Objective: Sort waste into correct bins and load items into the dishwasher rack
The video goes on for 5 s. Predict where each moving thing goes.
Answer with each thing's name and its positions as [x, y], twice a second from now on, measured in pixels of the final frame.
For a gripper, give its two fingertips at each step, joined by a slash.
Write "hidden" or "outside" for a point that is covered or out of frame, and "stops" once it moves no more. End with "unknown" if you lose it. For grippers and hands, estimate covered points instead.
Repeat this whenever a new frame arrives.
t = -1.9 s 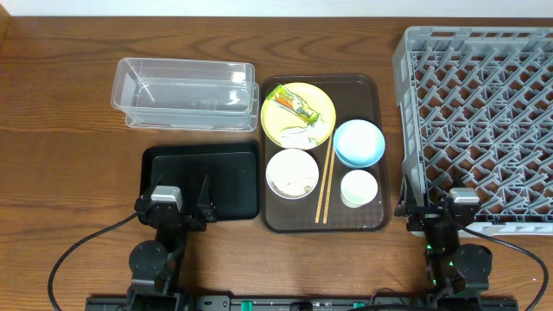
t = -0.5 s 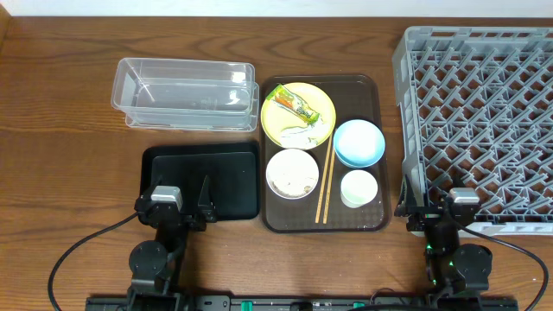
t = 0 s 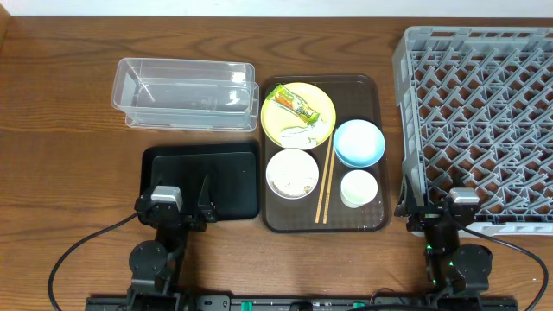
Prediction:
crumpled white napkin: [302, 134] [302, 134] [302, 134] [302, 134] [302, 134] [304, 133] [305, 132] [291, 112] [273, 88] [262, 73] hidden
robot's left gripper: [162, 178]/[205, 178] [162, 178]/[205, 178] [163, 180]/[205, 180] [162, 182]/[205, 179] [165, 166]/[209, 161] [219, 109]/[258, 120] [278, 118]/[308, 137] [286, 131]/[303, 142] [287, 119]/[290, 120] [204, 79]/[220, 81] [230, 95]/[265, 96]

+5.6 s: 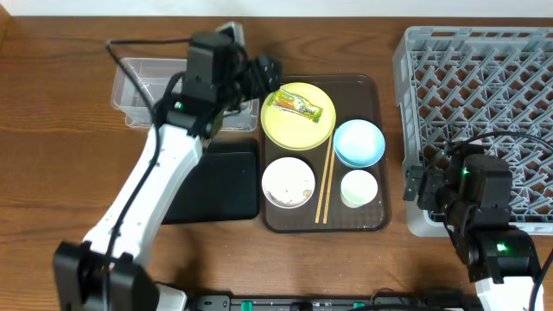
green and orange snack wrapper: [296, 105] [296, 105] hidden [296, 106] [296, 109] [283, 107] [237, 86] [222, 95] stops
robot's left gripper: [251, 74]/[280, 64] [287, 111]/[313, 100] [291, 121]/[312, 108] [289, 118]/[304, 108] [293, 116]/[299, 112] [295, 110]/[295, 109] [215, 80]/[218, 78] [219, 95]/[233, 86] [292, 161]/[310, 163] [306, 190]/[321, 194] [308, 194]/[318, 197]

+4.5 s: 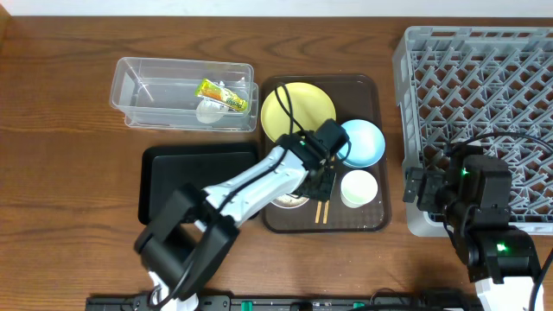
pale pink bowl: [289, 182] [291, 184] [290, 184] [289, 181] [245, 166] [225, 177] [233, 171] [235, 173] [232, 166] [228, 156] [233, 152]
rice leftovers: [289, 187] [292, 190] [290, 189] [289, 185] [240, 171] [210, 187] [214, 190] [216, 191] stops
robot's left gripper: [306, 190]/[321, 194] [308, 194]/[318, 197] [311, 194]/[313, 194] [311, 181]/[312, 181] [259, 160]/[260, 160] [229, 163]/[229, 163] [229, 153]/[229, 152] [229, 151]/[228, 150] [224, 146]/[224, 145] [221, 136]/[221, 134] [229, 131]/[229, 130]

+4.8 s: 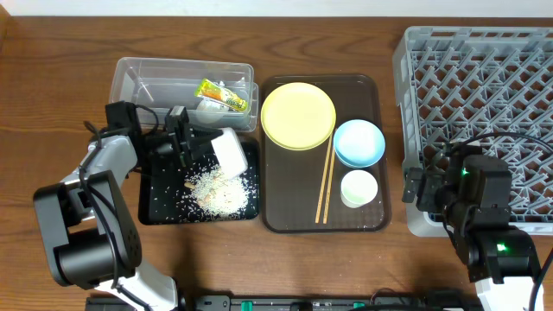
pale pink bowl: [229, 153] [238, 150] [276, 144] [291, 127] [283, 107] [282, 109] [304, 115] [309, 117] stops
white cup: [359, 188] [359, 188] [359, 188] [359, 188] [359, 188] [359, 188] [359, 188] [359, 188] [355, 191] [340, 168] [326, 124]
robot's left gripper: [223, 134]/[223, 133] [231, 131]/[231, 130] [276, 136]/[276, 135] [303, 124]/[304, 124] [302, 113]/[303, 113] [301, 118]/[302, 118] [289, 131]/[311, 141] [306, 140]/[332, 152] [332, 185]/[352, 194] [326, 174]/[327, 174] [303, 111]/[305, 111]
robot's right gripper: [407, 170]/[454, 176] [407, 170]/[454, 176] [407, 170]/[454, 176] [407, 170]/[454, 176] [406, 170]/[453, 176] [406, 170]/[452, 176] [406, 170]/[452, 176] [406, 170]/[452, 176] [406, 170]/[452, 176] [406, 165]/[453, 171] [354, 175]/[384, 159]

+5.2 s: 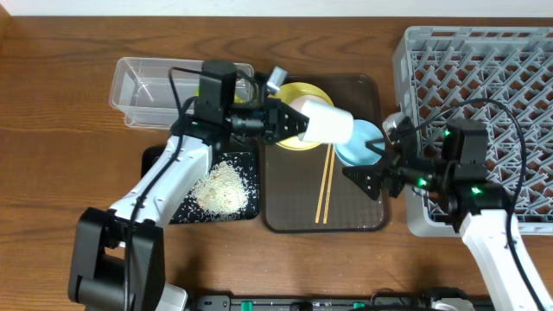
white cup: [326, 123] [345, 145] [345, 142] [398, 127] [477, 149] [497, 179] [486, 178] [487, 176] [492, 173] stops
light blue bowl: [359, 143] [359, 143] [359, 143] [359, 143] [359, 143] [359, 143] [359, 143] [359, 143] [359, 143] [358, 144] [368, 129]
robot's left gripper: [315, 126]/[316, 125] [334, 146]/[335, 146] [329, 146]/[337, 141] [238, 152]/[269, 149] [188, 140]/[226, 136] stops
robot's right gripper: [343, 168]/[364, 143] [342, 165]/[348, 131] [343, 157]/[349, 135] [380, 146]/[400, 140] [474, 160]/[503, 169] [490, 177]/[516, 190] [471, 160]/[503, 178] [405, 119]/[433, 119] [365, 133]/[391, 129] [381, 147]/[382, 147] [392, 131]/[392, 131]

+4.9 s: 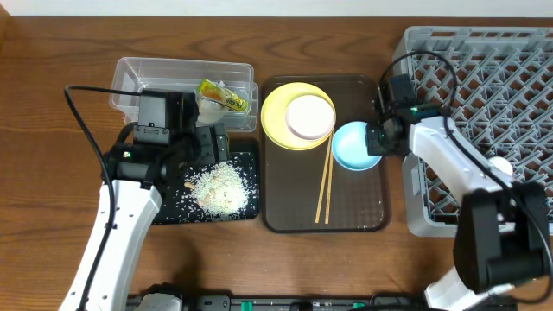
pale pink bowl: [309, 117] [309, 117] [309, 117] [309, 117] [309, 117] [309, 117] [320, 112] [374, 88] [427, 64] [465, 57] [492, 60]
light blue bowl: [357, 146] [413, 63] [458, 27] [465, 45] [443, 60] [431, 72] stops
robot's right gripper: [384, 142]/[384, 142] [457, 56]/[457, 56] [500, 29]/[500, 29] [486, 52]/[486, 52] [455, 71]/[455, 71] [392, 89]/[415, 84] [331, 113]/[350, 112] [336, 116]/[336, 116] [436, 63]/[436, 63] outside [545, 61]/[545, 61]

